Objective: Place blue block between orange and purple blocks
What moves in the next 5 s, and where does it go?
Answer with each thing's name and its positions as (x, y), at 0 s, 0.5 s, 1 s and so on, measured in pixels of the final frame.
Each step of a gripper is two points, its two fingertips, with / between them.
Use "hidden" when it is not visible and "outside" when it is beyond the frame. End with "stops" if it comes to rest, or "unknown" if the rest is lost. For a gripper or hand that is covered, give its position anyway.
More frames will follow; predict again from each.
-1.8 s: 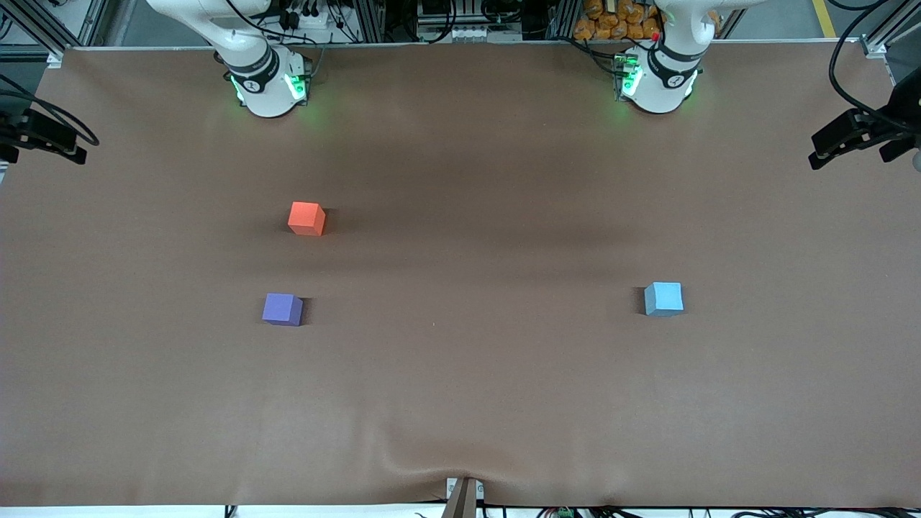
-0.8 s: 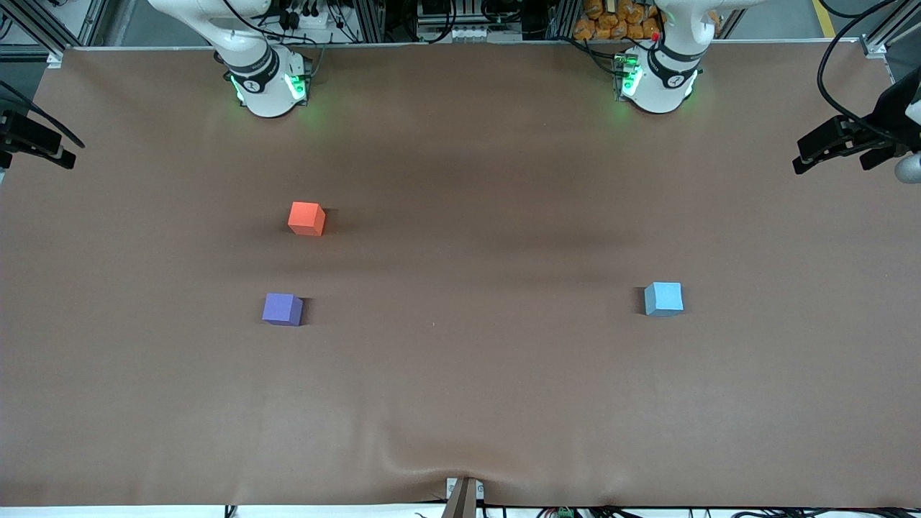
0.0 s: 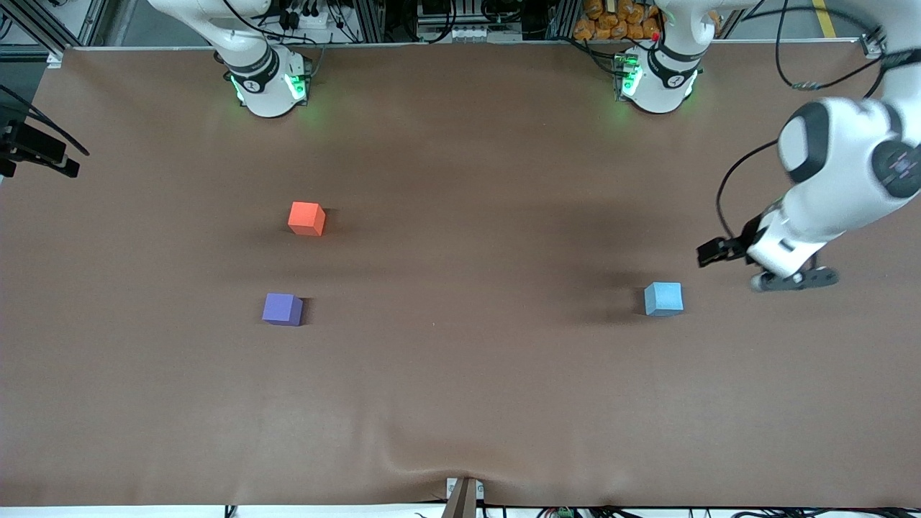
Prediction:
light blue block: (663, 298) (658, 300) (652, 303) (646, 305) hidden hidden hidden (432, 259) (432, 259) hidden hidden
robot's left gripper: (702, 263)/(746, 259) (668, 293)/(706, 290) (648, 295)/(684, 295) (639, 301)/(661, 303) (529, 286)/(551, 290) (451, 264)/(472, 268) (430, 252)/(454, 257) (450, 259)/(494, 267) (633, 293)/(688, 284) (771, 293)/(829, 281) (802, 265)/(858, 256)
robot's right gripper: (19, 172)/(78, 172) (26, 175)/(85, 174) (28, 175)/(87, 174) (33, 178)/(92, 177) (49, 188)/(105, 187) (170, 256)/(219, 248) (252, 304)/(295, 292) (294, 311)/(334, 302) (365, 284)/(406, 278) (405, 281)/(443, 271) (404, 278)/(441, 268)

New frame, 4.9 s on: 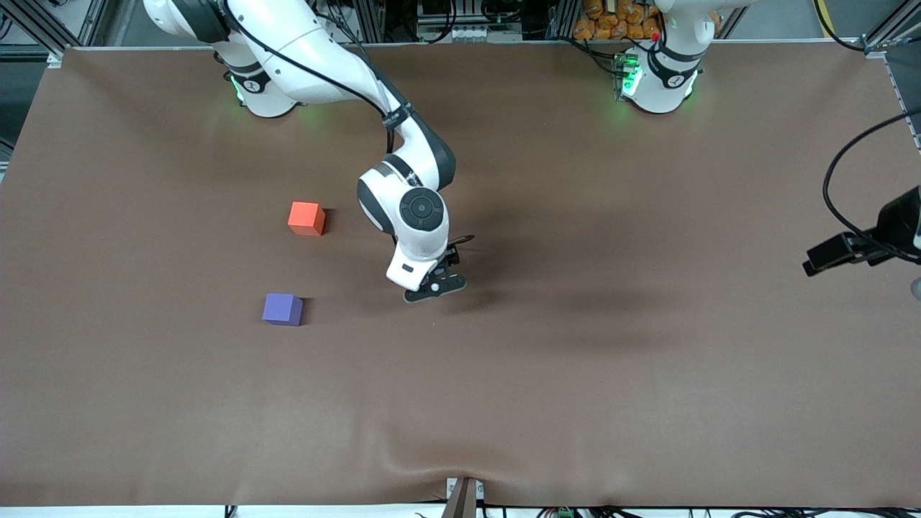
light blue block: hidden hidden hidden hidden hidden hidden (345, 280) (294, 258) (283, 261) (292, 262) (295, 263)
robot's left gripper: (809, 272)/(865, 261) (747, 237)/(805, 235) (746, 226)/(806, 226) (752, 226)/(811, 226) (753, 225)/(812, 225) (767, 226)/(826, 224) (779, 227)/(837, 224) (777, 226)/(836, 223) (777, 226)/(836, 222) (783, 226)/(841, 222) (790, 227)/(848, 221)
robot's right gripper: (405, 279)/(442, 269) (410, 272)/(446, 263) (419, 269)/(455, 258) (416, 259)/(451, 249) (414, 259)/(447, 249) (406, 265)/(429, 260) (330, 278)/(354, 278) (278, 257)/(301, 260) (270, 261)/(292, 263) (280, 264)/(301, 266) (284, 265)/(304, 268)

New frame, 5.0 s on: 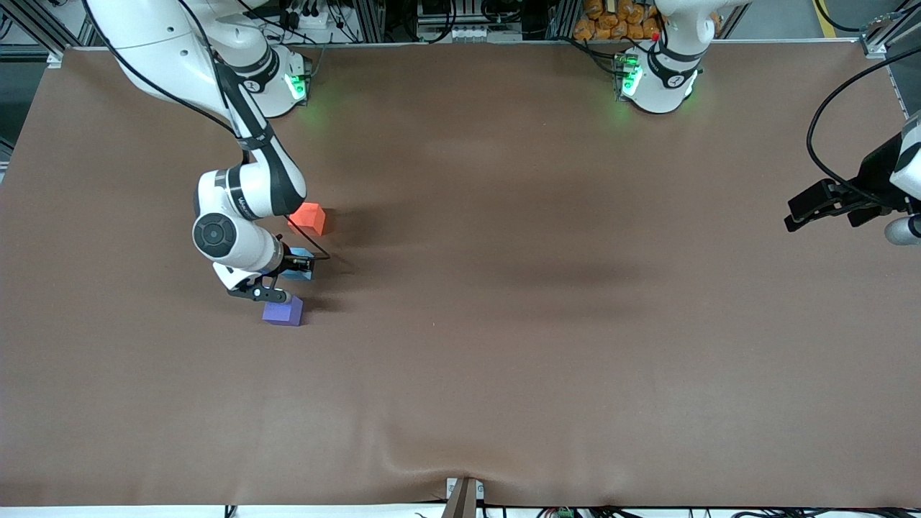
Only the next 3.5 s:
robot's left gripper: (790, 227)/(848, 221) (792, 219)/(851, 214) (784, 202)/(844, 197) (791, 196)/(851, 191) (798, 194)/(858, 187) (786, 186)/(846, 181) stops
robot's right gripper: (284, 265)/(304, 267) (271, 266)/(307, 271) (205, 265)/(244, 273) (118, 221)/(162, 226) (50, 177)/(102, 181) (17, 161)/(74, 167) stops

